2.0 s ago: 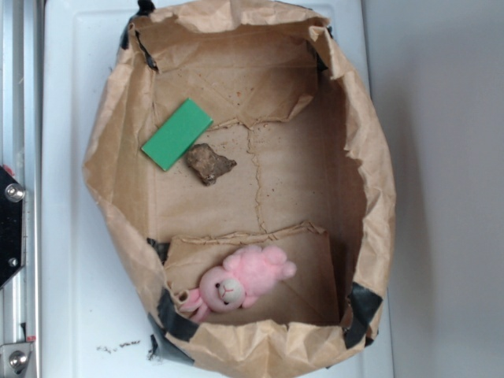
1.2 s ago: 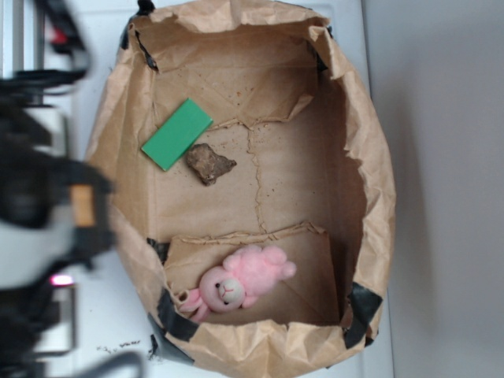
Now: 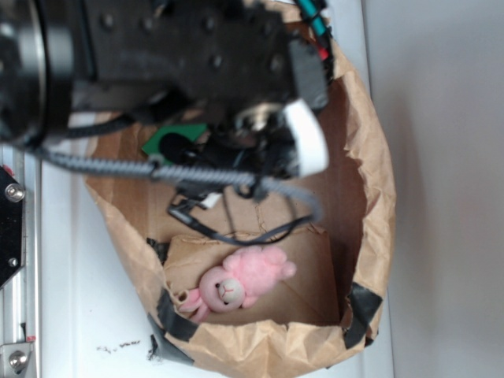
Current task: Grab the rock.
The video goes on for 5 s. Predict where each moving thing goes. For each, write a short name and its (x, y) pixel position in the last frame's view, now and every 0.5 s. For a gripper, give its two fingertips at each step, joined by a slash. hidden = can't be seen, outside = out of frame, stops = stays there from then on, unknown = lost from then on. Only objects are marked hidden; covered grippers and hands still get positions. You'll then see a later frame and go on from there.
black robot gripper: (193, 114)/(264, 154) (157, 154)/(224, 196) (142, 161)/(210, 213) (157, 165)/(220, 213) (160, 165)/(223, 213) (169, 167)/(230, 216) (193, 169)/(252, 219) (186, 168)/(245, 218) (183, 169)/(243, 220) (189, 182)/(234, 218) (195, 194)/(220, 213)

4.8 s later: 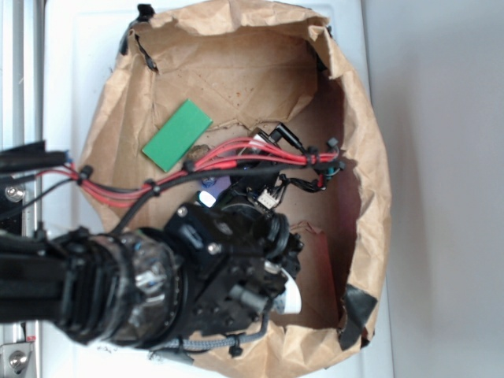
black robot gripper: (195, 193)/(225, 216) (195, 194)/(214, 209) (194, 192)/(211, 205) (193, 189)/(209, 202) (196, 188)/(212, 200) (201, 188)/(216, 200) (205, 185)/(220, 197) (207, 183)/(223, 195) (205, 177)/(230, 196) (195, 151)/(242, 185) (184, 128)/(246, 171)

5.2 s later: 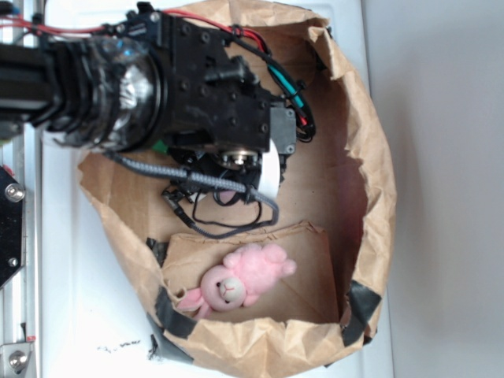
green rectangular block: (174, 126) (175, 112) (176, 102) hidden hidden (176, 102) stops
black robot gripper: (180, 126)/(244, 169) (156, 120)/(222, 162) (130, 119)/(198, 158) (121, 121)/(192, 158) (118, 124)/(189, 160) (123, 139)/(190, 177) (128, 143)/(193, 183) (130, 144)/(195, 183) (142, 146)/(207, 183) (149, 146)/(215, 184) (156, 154)/(220, 197)

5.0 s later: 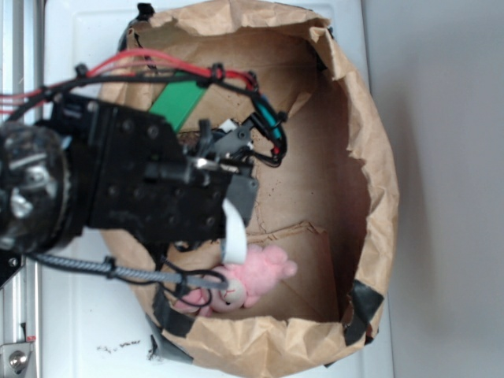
black robot gripper: (156, 154)/(220, 197) (147, 156)/(211, 205) (146, 158)/(209, 209) (146, 156)/(209, 206) (146, 154)/(209, 202) (150, 138)/(215, 182) (154, 122)/(222, 161) (146, 124)/(214, 165) (148, 134)/(213, 173) (159, 142)/(203, 170) (168, 145)/(200, 166)

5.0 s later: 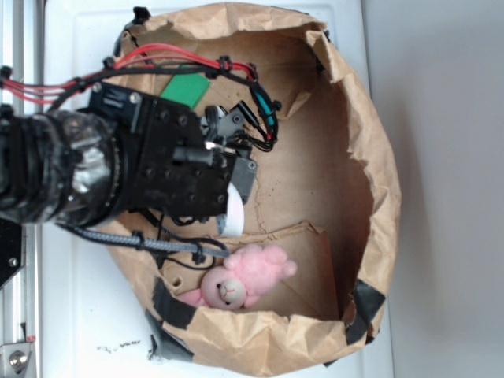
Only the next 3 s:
black robot gripper: (168, 145)/(200, 166) (172, 142)/(205, 163) (193, 130)/(228, 150) (189, 102)/(226, 120) (185, 75)/(224, 91) (193, 106)/(234, 122) (201, 138)/(244, 154)

